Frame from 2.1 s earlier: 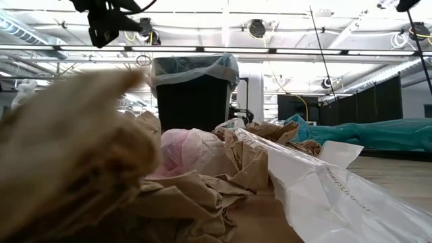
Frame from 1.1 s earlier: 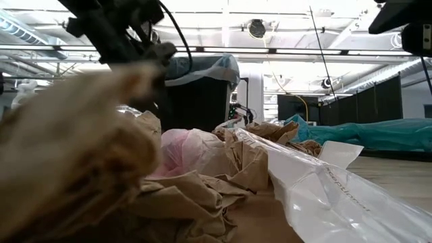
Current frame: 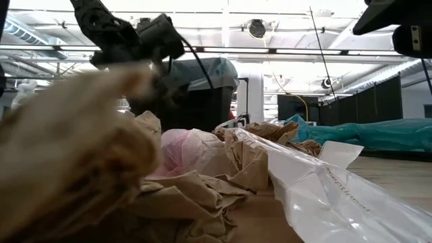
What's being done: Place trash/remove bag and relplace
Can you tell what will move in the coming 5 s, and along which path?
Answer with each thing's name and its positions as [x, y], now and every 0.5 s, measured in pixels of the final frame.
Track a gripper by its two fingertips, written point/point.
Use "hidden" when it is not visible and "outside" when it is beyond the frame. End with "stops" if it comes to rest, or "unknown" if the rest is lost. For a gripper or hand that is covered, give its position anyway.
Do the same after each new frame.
red and white wrapper: hidden hidden hidden hidden hidden hidden [209, 99] [220, 51] [220, 34] [205, 48] hidden
robot's left gripper: [176, 152]/[177, 152] [194, 105]/[195, 105] [193, 109]/[198, 99] [190, 115]/[190, 103] [184, 150]/[184, 146] [192, 138]/[192, 138] [209, 99]/[209, 99] [232, 13]/[232, 13] [222, 27]/[222, 27] [201, 39]/[201, 39] [191, 51]/[196, 47]
robot's right gripper: [355, 32]/[355, 32] [356, 34]/[356, 34] [355, 32]/[355, 32] [354, 27]/[354, 27] [352, 22]/[352, 22] [353, 24]/[353, 24] [353, 26]/[353, 26] [381, 41]/[381, 41] [368, 70]/[368, 70] [344, 88]/[344, 88] [327, 92]/[327, 92]

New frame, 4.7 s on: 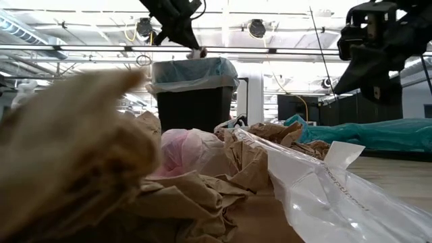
small grey scrap: hidden hidden hidden hidden hidden hidden hidden hidden [222, 104] [237, 51] [220, 50]
robot's left gripper: [196, 47]/[197, 46] [192, 46]/[198, 39] [195, 17]/[202, 6] [212, 51]/[225, 36] [208, 105]/[231, 90] [184, 119]/[206, 115] [179, 134]/[201, 135] [178, 155]/[193, 157] [211, 123]/[213, 123] [239, 50]/[240, 49] [216, 52]/[218, 52]
robot's right gripper: [334, 93]/[334, 93] [327, 92]/[327, 92] [332, 81]/[332, 81] stops

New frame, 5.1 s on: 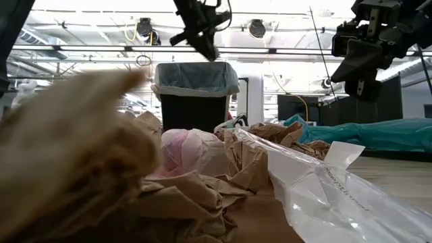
robot's left gripper: [209, 58]/[212, 57] [188, 69]/[200, 66] [194, 41]/[209, 33] [196, 39]/[216, 32] [186, 97]/[209, 94] [183, 123]/[203, 122] [182, 134]/[200, 133] [184, 134]/[203, 133] [180, 148]/[201, 147] [191, 157]/[206, 155] [222, 149]/[222, 149]

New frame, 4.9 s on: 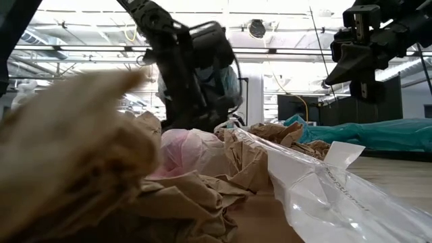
black trash bin with blue liner: [198, 104] [198, 104] [198, 104] [198, 104] [198, 104] [198, 104] [197, 102] [196, 96] [196, 82] [201, 77] [202, 79]
crumpled white tissue: hidden hidden [232, 47] [211, 55] hidden hidden hidden hidden hidden hidden hidden
robot's left gripper: [210, 156]/[211, 156] [246, 85]/[246, 85] [224, 52]/[224, 52] [199, 55]/[199, 55] [190, 67]/[193, 64] [193, 62]/[192, 56] [188, 77]/[187, 76] [190, 64]/[190, 64] [194, 36]/[194, 36] [208, 28]/[214, 20] [209, 30]/[217, 16]
robot's right gripper: [325, 84]/[325, 84] [325, 84]/[325, 84] [325, 83]/[325, 83] [325, 83]/[325, 83] [324, 84]/[324, 84] [321, 87]/[321, 87] [320, 87]/[320, 87] [317, 82]/[317, 82] [324, 62]/[324, 62] [336, 60]/[336, 60] [327, 64]/[327, 64]

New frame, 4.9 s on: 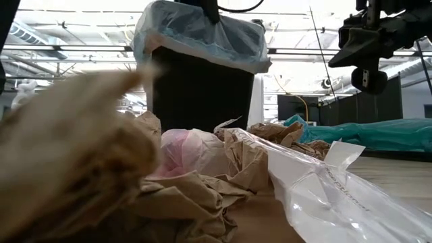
crumpled brown paper: [275, 141] [275, 141] [275, 141] [275, 141] [275, 141] [275, 141] [275, 141] [275, 141] [271, 145] [269, 137] [289, 40]
robot's left gripper: [208, 33]/[215, 20] [208, 14]/outside outside outside [72, 46]/[82, 25] [10, 72]/[6, 37] [26, 59]/[21, 20] outside outside [49, 3]/outside [84, 12]/outside
robot's right gripper: [328, 65]/[328, 65] [323, 61]/[323, 61] [325, 47]/[325, 47] [332, 29]/[332, 29] [337, 5]/[337, 5] [399, 4]/[399, 4] [349, 50]/[348, 50] [350, 82]/[337, 94] [285, 109]/[281, 124] [279, 161]/[279, 164] [303, 26]/[303, 26]

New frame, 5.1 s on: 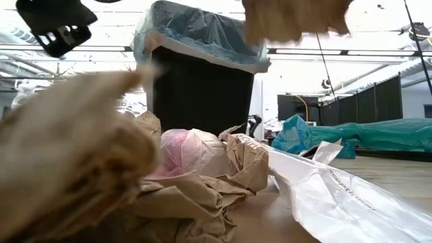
crumpled brown paper: [296, 10] hidden [211, 7] hidden hidden hidden hidden hidden hidden hidden hidden
robot's left gripper: [91, 15]/outside [102, 20]/outside [107, 21]/outside [118, 30]/outside [143, 61]/[138, 41] [108, 63]/[79, 40] [70, 81]/[35, 65] [86, 91]/[46, 77] [115, 113]/[83, 101] [120, 172]/[98, 171] [112, 109]/[112, 109]
robot's right gripper: outside outside outside outside/[216, 12] outside outside outside outside outside outside outside

